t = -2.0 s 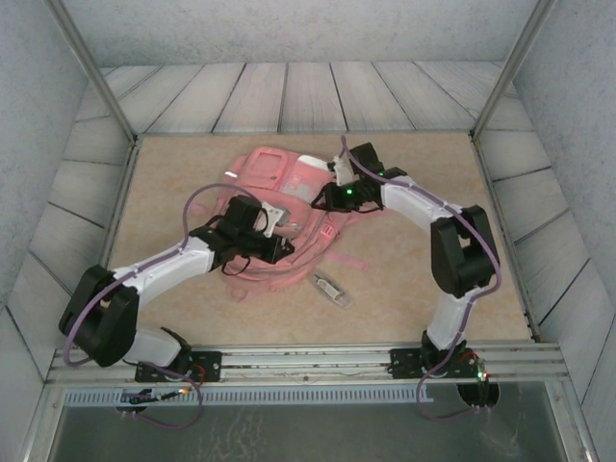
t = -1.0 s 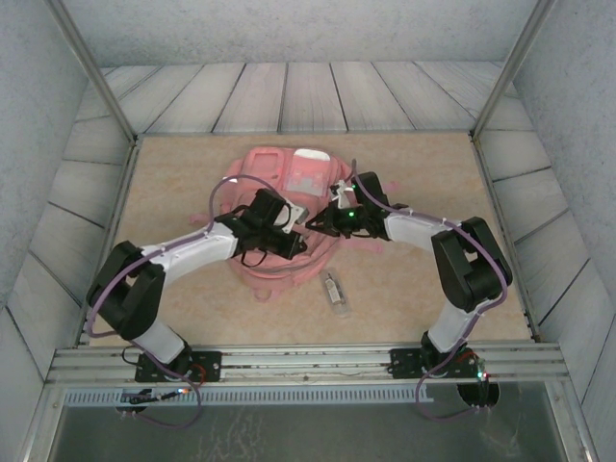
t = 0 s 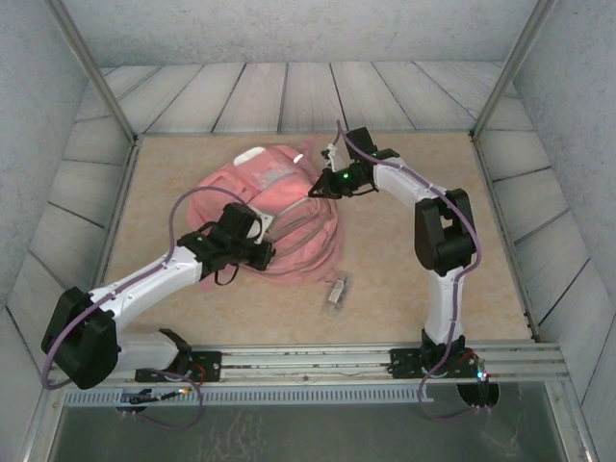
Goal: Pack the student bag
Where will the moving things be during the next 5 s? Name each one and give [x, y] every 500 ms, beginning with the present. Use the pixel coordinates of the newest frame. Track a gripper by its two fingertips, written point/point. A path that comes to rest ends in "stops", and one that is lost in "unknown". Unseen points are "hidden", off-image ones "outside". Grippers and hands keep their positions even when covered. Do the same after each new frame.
pink backpack: [269, 214] [274, 212] stops
clear plastic stationery case: [337, 293] [339, 293] [342, 293] [343, 293] [343, 293] [343, 293] [343, 293] [344, 295] [350, 300] stops
robot's left gripper: [275, 248]/[276, 248] [304, 246]/[305, 247] [323, 242]/[325, 242] [296, 246]/[297, 246] [284, 239]/[285, 239] [274, 245]/[287, 248] [301, 269]/[313, 277] [325, 290]/[335, 297] [341, 300]/[350, 308] [334, 300]/[345, 309] [276, 273]/[298, 277]
robot's right gripper: [315, 190]/[316, 191] [325, 204]/[338, 206] [322, 211]/[328, 213] [324, 210]/[324, 211] [319, 210]/[322, 211] [336, 219]/[350, 220] [359, 275]/[379, 277] [351, 290]/[370, 293] [343, 281]/[363, 284] [344, 287]/[367, 286] [344, 293]/[367, 289]

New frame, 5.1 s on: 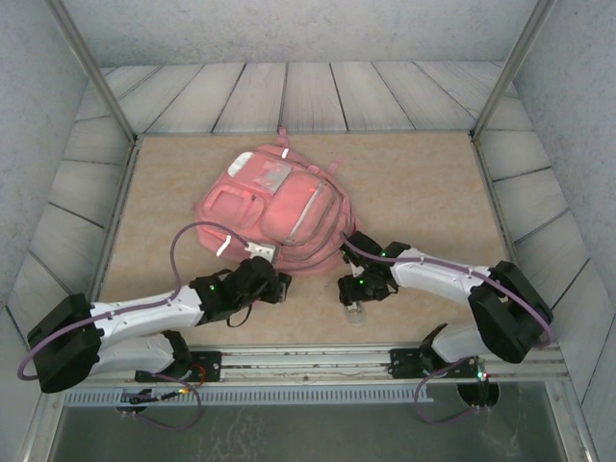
clear plastic stationery case: [352, 302] [346, 290] [339, 277] [332, 264] [320, 248] [308, 233] [301, 223] [312, 218] [325, 216] [333, 214] [345, 219]
robot's left gripper: [269, 270]/[292, 274] [262, 271]/[287, 273] [277, 276]/[301, 280] [287, 264]/[304, 270] [302, 251]/[315, 258] [303, 246]/[307, 247] [299, 240]/[303, 241] [314, 244]/[315, 245] [324, 236]/[324, 238] [319, 233]/[323, 240] [290, 216]/[306, 223]
robot's right gripper: [344, 294]/[368, 290] [344, 294]/[362, 290] [343, 287]/[358, 284] [322, 249]/[337, 245] [300, 227]/[314, 224] [298, 223]/[311, 221] [301, 227]/[324, 221] [321, 221]/[330, 215] [320, 217]/[322, 212] [324, 212]/[325, 210] [358, 203]/[362, 204]

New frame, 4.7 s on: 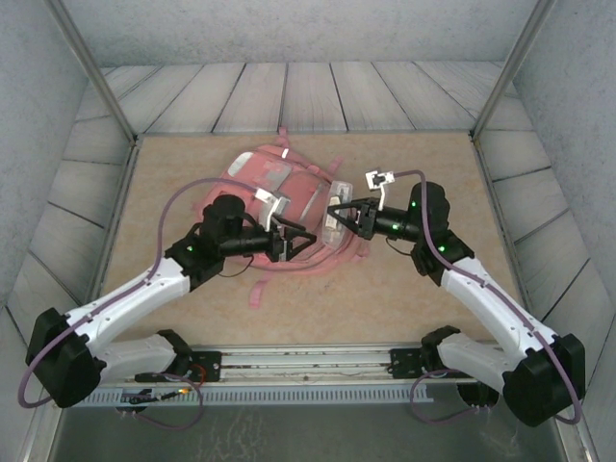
clear plastic stationery case: [336, 214] [352, 223] [368, 232] [359, 234] [332, 208] hidden hidden hidden hidden hidden hidden
robot's left gripper: [304, 224]/[314, 232] [306, 212]/[322, 221] [315, 219]/[324, 224] [308, 204]/[310, 204] [305, 194]/[306, 194] [303, 185]/[304, 185] [303, 181]/[305, 181] [299, 188]/[300, 188] [297, 189]/[298, 189] [297, 188]/[298, 188] [305, 193]/[306, 193]
robot's right gripper: [335, 203]/[337, 202] [367, 212]/[371, 213] [367, 224]/[371, 226] [358, 225]/[361, 227] [329, 200]/[332, 202] [292, 186]/[295, 189] [284, 184]/[287, 187] [282, 186]/[289, 195] [295, 189]/[305, 196] [292, 190]/[297, 194] [334, 190]/[345, 195]

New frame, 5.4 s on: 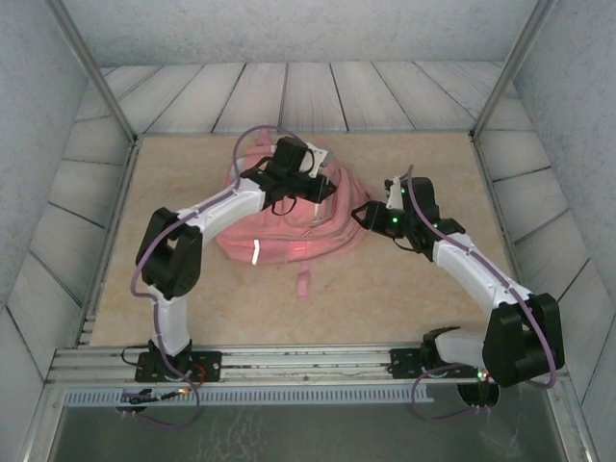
robot's left gripper: [334, 184]/[337, 185] [286, 175]/[303, 181] [257, 210]/[277, 211] [251, 206]/[272, 206] [259, 205]/[278, 206] [277, 230]/[289, 224] [285, 222]/[292, 216] [287, 225]/[293, 218] [294, 226]/[299, 221] [287, 223]/[287, 223] [270, 228]/[271, 228]
robot's right gripper: [357, 210]/[370, 215] [328, 221]/[340, 222] [311, 227]/[326, 230] [311, 232]/[318, 233] [318, 232]/[319, 233] [311, 230]/[312, 230] [310, 236]/[311, 236] [307, 237]/[308, 237] [307, 238]/[308, 238] [319, 239]/[320, 239] [335, 231]/[336, 231]

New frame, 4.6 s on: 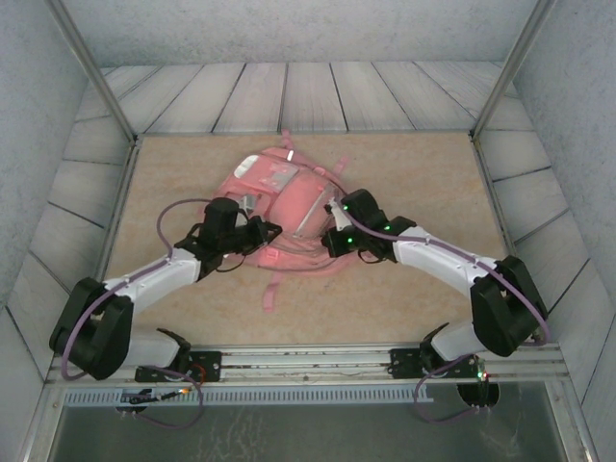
pink backpack: [285, 211] [288, 215] [300, 218] [307, 219] [308, 217] [308, 215] [306, 214] [293, 219] [300, 220] [306, 220] [306, 220]
robot's left gripper: [279, 224]/[280, 224] [271, 226]/[271, 225] [260, 207]/[266, 205] [265, 225]/[276, 219] [289, 236]/[297, 226] [292, 231]/[294, 227] [276, 226]/[277, 225] [252, 223]/[252, 222] [244, 208]/[252, 203] [255, 233]/[266, 224] [270, 237]/[277, 227]
robot's right gripper: [329, 236]/[330, 235] [336, 231]/[337, 231] [322, 238]/[323, 238] [316, 234]/[317, 233] [314, 233]/[315, 232] [316, 235]/[317, 234] [333, 232]/[334, 232] [333, 236]/[334, 235] [317, 251]/[318, 250] stops

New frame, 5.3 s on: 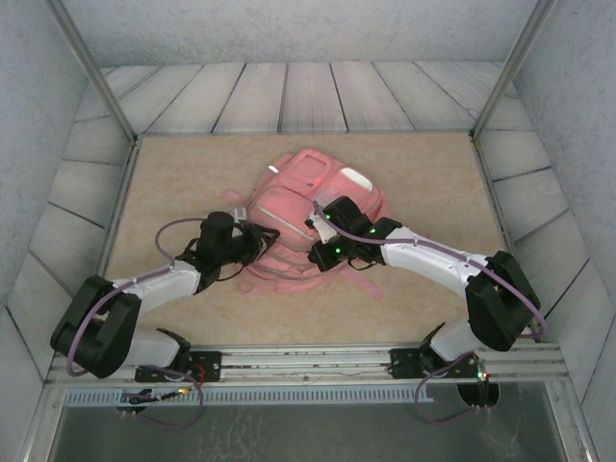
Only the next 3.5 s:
robot's left gripper: [275, 234]/[279, 228] [275, 232]/[276, 231] [279, 231]/[280, 230] [242, 220]/[264, 212] [165, 217]/[201, 208] [159, 216]/[193, 208] [155, 209]/[189, 201] [157, 211]/[190, 203]
robot's right gripper: [314, 253]/[315, 252] [330, 246]/[330, 246] [336, 238]/[337, 238] [339, 233]/[360, 226] [411, 193]/[446, 199] [416, 216]/[449, 223] [414, 205]/[448, 211] [414, 204]/[448, 211]

